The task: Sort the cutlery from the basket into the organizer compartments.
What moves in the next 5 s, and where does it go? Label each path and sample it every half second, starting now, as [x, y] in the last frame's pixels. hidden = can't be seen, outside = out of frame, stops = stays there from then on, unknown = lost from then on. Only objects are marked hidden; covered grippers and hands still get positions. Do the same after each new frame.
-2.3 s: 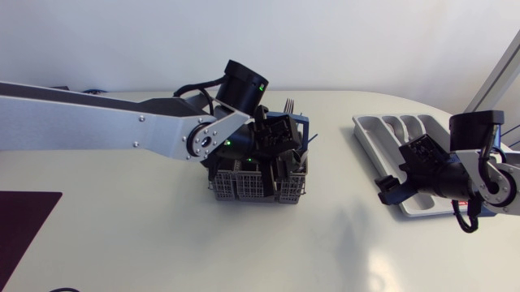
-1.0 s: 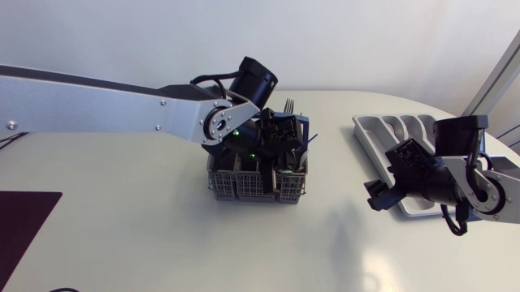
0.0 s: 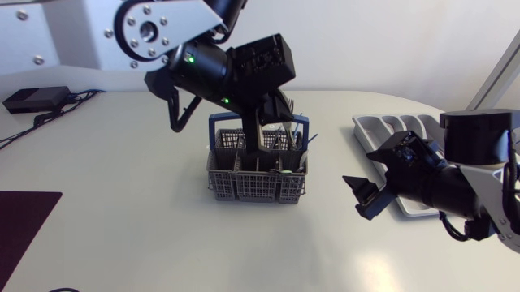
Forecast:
metal table knife: [286, 122] [287, 122] [299, 134] [307, 145] [310, 147] [337, 147] [395, 136] [443, 125] [461, 121] [457, 135] [451, 141]
robot's left gripper: [288, 119] [288, 123] [303, 135] [307, 149] [309, 152] [286, 89] [273, 106] [277, 137] [276, 147] [276, 153] [272, 166]
robot's right gripper: [360, 168] [337, 172] [325, 174] [316, 170] [309, 175] [333, 170] [395, 158] [443, 138] [464, 131] [459, 145] [447, 148]

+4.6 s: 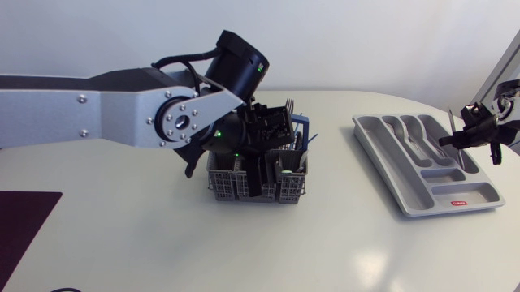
metal table knife: [456, 138] [450, 141] [444, 145] [439, 148] [439, 148] [439, 148] [439, 148] hidden hidden hidden hidden
small metal spoon: [282, 178] [282, 178] [282, 178] [282, 178] [282, 178] [282, 178] [282, 178] [284, 157] [300, 135] [316, 134] [324, 123]
robot's left gripper: [276, 155] [271, 167] [269, 172] [272, 168] [273, 164] [273, 167] [274, 168] [273, 141] [287, 106] [304, 110] [311, 104]
robot's right gripper: [456, 145] [447, 148] [460, 128] [441, 131] [428, 136] [427, 137] [410, 137] [391, 140] [374, 149] [354, 141] [338, 141]

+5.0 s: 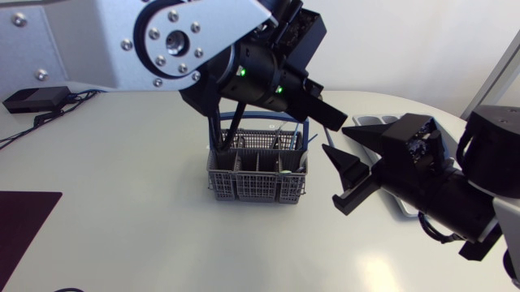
small metal spoon: [324, 123] [325, 127] [324, 136] [323, 146] [348, 151] [392, 160] [431, 173] [448, 182] [465, 191] [456, 202] [455, 200]
robot's left gripper: [311, 104] [314, 108] [314, 112] [317, 116] [276, 45] [274, 95] [282, 144] [284, 150] [283, 164] [281, 172] [282, 165]
robot's right gripper: [338, 141] [327, 135] [325, 131] [323, 138] [346, 144] [393, 157] [437, 174] [457, 190] [463, 195] [466, 190] [459, 188]

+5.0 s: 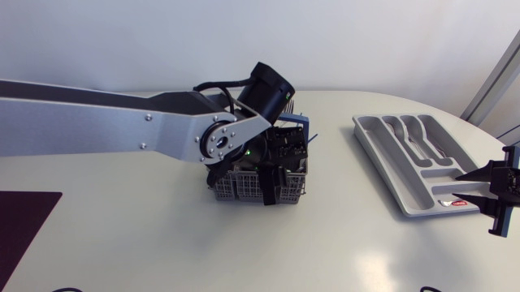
green plastic spoon: [290, 178] [290, 178] [289, 171] [288, 165] [287, 158] [298, 140] [314, 163] [319, 152] [319, 154] [324, 158] [355, 170]
robot's left gripper: [282, 165] [281, 167] [282, 168] [282, 170] [282, 149] [286, 124] [302, 148] [304, 136] [303, 137] [304, 125] [284, 81]
robot's right gripper: [459, 188] [449, 189] [433, 185] [413, 186] [384, 177] [358, 164] [332, 156] [321, 152] [318, 152] [317, 156] [358, 166]

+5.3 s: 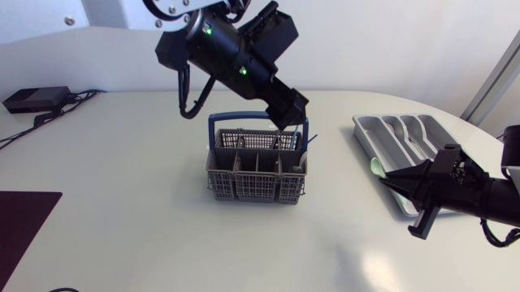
green plastic spoon: [389, 179] [423, 181] [456, 184] [466, 192] [462, 201] stops
robot's left gripper: [287, 107] [297, 156] [301, 162] [299, 170] [295, 170] [295, 166] [291, 165] [304, 150] [306, 156] [303, 151] [301, 154]
robot's right gripper: [386, 178] [431, 181] [456, 185] [465, 194] [467, 195] [472, 185] [470, 187] [466, 190] [466, 186] [464, 188] [462, 189]

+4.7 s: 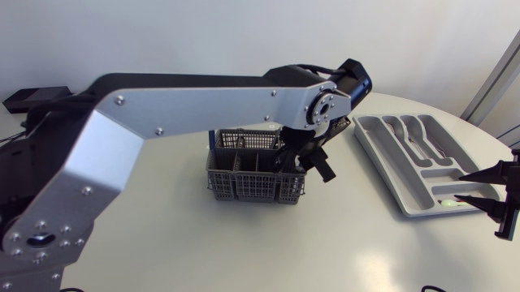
white plastic spoon: [298, 168] [298, 167] [297, 160] [308, 131] [322, 125] [334, 133] [339, 136] [338, 139] [343, 143] [395, 160] [443, 175]
robot's left gripper: [302, 152] [301, 154] [301, 149] [310, 109] [318, 94] [326, 106] [330, 110] [329, 112] [311, 66] [291, 93] [301, 156]
robot's right gripper: [463, 189] [462, 189] [461, 188] [445, 170] [405, 136] [358, 128] [339, 130] [335, 132] [337, 140] [393, 160] [444, 176]

